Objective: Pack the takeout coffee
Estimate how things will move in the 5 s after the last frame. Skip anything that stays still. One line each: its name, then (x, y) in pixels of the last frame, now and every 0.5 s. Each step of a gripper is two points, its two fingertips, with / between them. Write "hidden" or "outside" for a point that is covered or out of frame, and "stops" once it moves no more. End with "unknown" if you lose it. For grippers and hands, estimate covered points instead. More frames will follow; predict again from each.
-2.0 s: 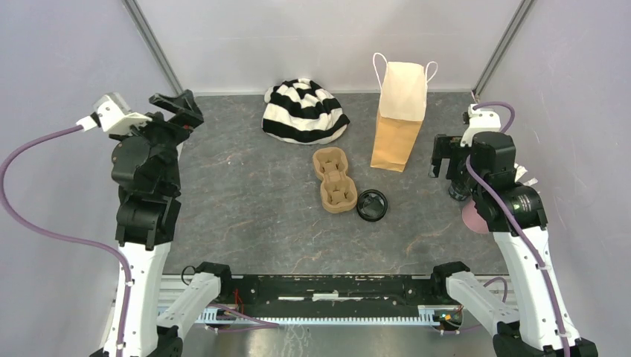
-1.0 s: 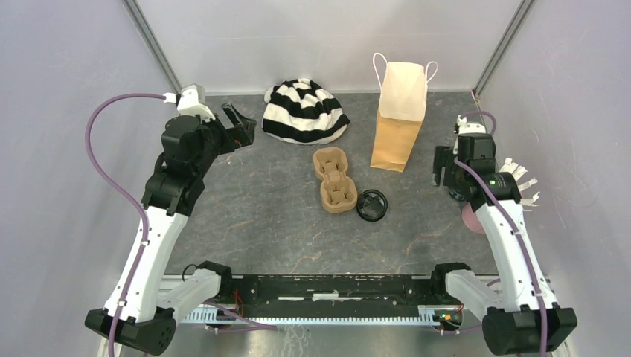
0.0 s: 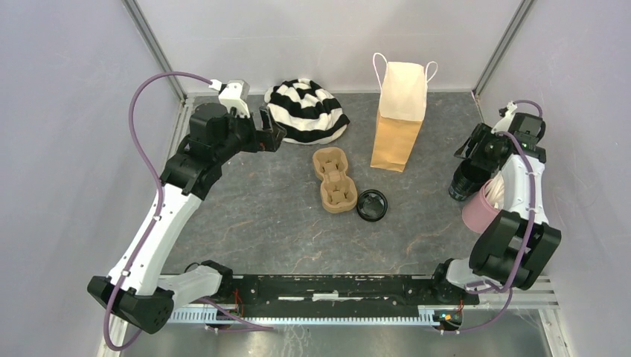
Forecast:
black coffee cup: (467, 178) (467, 178) (467, 177) (466, 176) (465, 175) (464, 175) (462, 175) (462, 172) (464, 163) (459, 145) (427, 165)
stack of black cups: (465, 181) (465, 181) (465, 180) (464, 179) (463, 178) (461, 178) (458, 177) (457, 175) stops
robot's left gripper: (257, 129)/(284, 130) (257, 127)/(285, 130) (259, 126)/(287, 129) (260, 126)/(287, 129) (262, 126)/(289, 130) (263, 127)/(290, 131) (265, 127)/(292, 131) (265, 127)/(292, 132) (264, 127)/(292, 131) (255, 121)/(284, 123) (248, 118)/(278, 119)
robot's right gripper: (456, 153)/(470, 161) (453, 158)/(461, 164) (456, 161)/(460, 163) (457, 159)/(460, 161) (459, 160)/(459, 160) (460, 161)/(460, 161) (465, 161)/(465, 161) (459, 156)/(459, 156) (466, 145)/(466, 145) (465, 130)/(465, 130) (374, 183)/(374, 183)

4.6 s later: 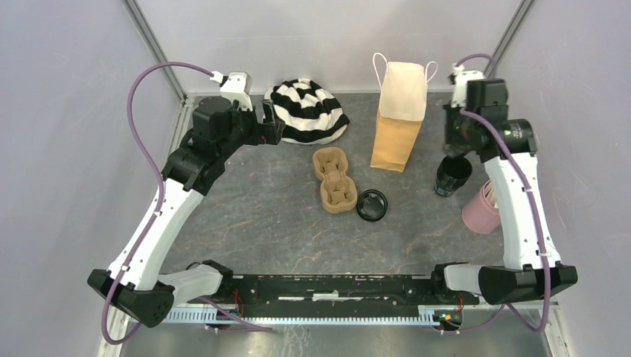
black coffee cup: (457, 140) (416, 174) (374, 209) (348, 230) stops
robot's left gripper: (253, 120)/(282, 122) (249, 119)/(279, 120) (253, 136)/(281, 132) (254, 142)/(281, 135) (259, 145)/(286, 139) (257, 147)/(284, 141) (262, 150)/(288, 143) (267, 153)/(292, 146) (268, 152)/(294, 145) stops
robot's right gripper: (447, 134)/(447, 134) (356, 201)/(356, 201) (342, 245)/(342, 245) (341, 243)/(341, 243) (341, 242)/(341, 242) (336, 235)/(341, 222) (391, 202)/(402, 197) (382, 193)/(390, 189) (381, 193)/(385, 192) (381, 192)/(381, 192) (383, 185)/(383, 185)

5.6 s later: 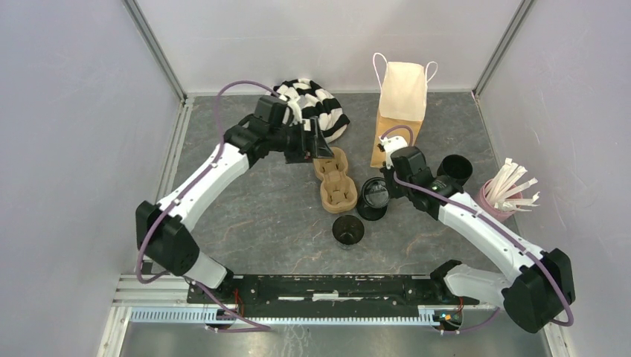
black cup lid: (375, 192) (372, 176) (373, 175) (370, 167) (347, 131) (334, 130) (324, 129) (325, 130) (326, 132) (331, 139) (331, 137)
robot's left gripper: (314, 160)/(333, 156) (351, 173)/(360, 172) (358, 174)/(361, 174) (359, 172)/(359, 172) (338, 136)/(338, 136) (327, 129)/(327, 129) (324, 134)/(324, 134) (324, 134)/(324, 134) stops
robot's right gripper: (390, 183)/(390, 183) (386, 167)/(386, 167) (386, 167)/(386, 167) (381, 162)/(391, 158) (367, 112)/(387, 103) (363, 115)/(361, 117) (350, 133)/(340, 134) (338, 133)/(333, 140) (338, 129)/(330, 139) stops

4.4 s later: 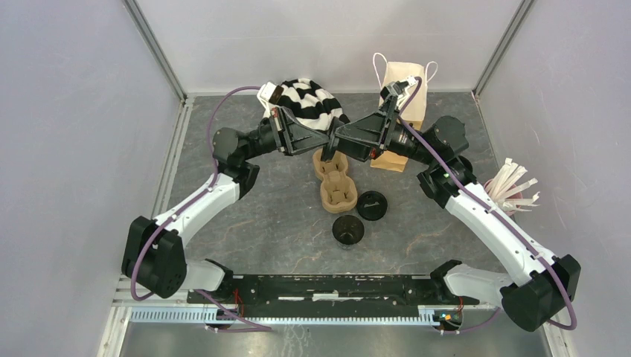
black cup lid: (331, 139) (331, 137) (330, 136) (330, 134) (330, 133) (338, 146) (352, 171) (366, 196) (361, 213) (351, 226) (354, 224)
robot's left gripper: (330, 138)/(330, 138) (330, 135)/(330, 135) (328, 134)/(328, 134) (328, 133)/(328, 133) (328, 131)/(328, 131) (328, 131)/(328, 131) (329, 134)/(328, 132) (265, 165)/(279, 152) (256, 197)/(271, 183) stops
robot's right gripper: (335, 131)/(329, 143) (335, 129)/(330, 141) (335, 127)/(330, 139) (335, 127)/(330, 138) (336, 126)/(330, 137) (335, 126)/(330, 137) (334, 128)/(332, 137) (361, 176)/(381, 171) (354, 232)/(371, 212) (342, 235)/(359, 214) (338, 234)/(356, 214)

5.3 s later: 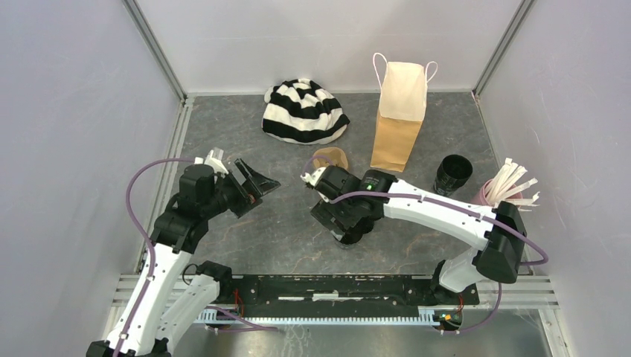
black cup lid: (360, 221) (363, 222) (363, 222) (363, 222) (369, 213) (375, 177) (374, 172) (374, 172) (370, 169) (327, 134) (316, 139)
robot's left gripper: (262, 198)/(278, 183) (271, 199)/(288, 183) (274, 195)/(290, 180) (273, 195)/(289, 180) (273, 194)/(288, 179) (315, 181)/(332, 174) (355, 177)/(363, 176) (355, 173)/(359, 173) (356, 171)/(356, 171) (320, 132)/(320, 132) (313, 138)/(313, 138)
robot's right gripper: (336, 231)/(354, 210) (366, 208)/(385, 200) (370, 214)/(379, 208) (370, 213)/(373, 210) (380, 206)/(380, 206) (392, 168)/(392, 168) (389, 165)/(389, 165) (389, 165)/(389, 165) (380, 165)/(391, 160) (349, 139)/(368, 119) (331, 140)/(333, 121)

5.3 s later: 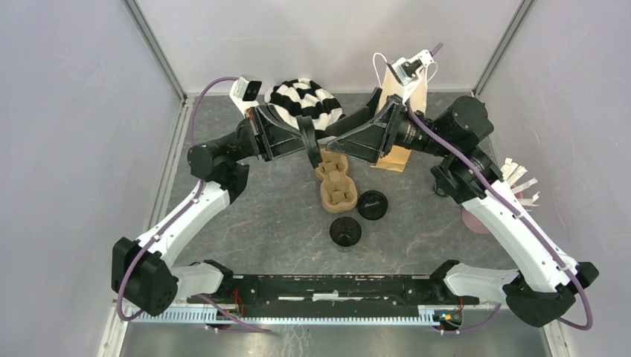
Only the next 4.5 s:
black cup lid: (310, 141) (311, 141) (311, 141) (311, 140) (313, 140) (317, 145) (321, 150) stops
robot's right gripper: (327, 143)/(326, 129) (322, 148)/(318, 136) (321, 146)/(317, 136) (318, 144)/(316, 137) (316, 144)/(314, 141) (327, 149)/(326, 145) (330, 147)/(327, 144) (327, 144)/(323, 143) stops

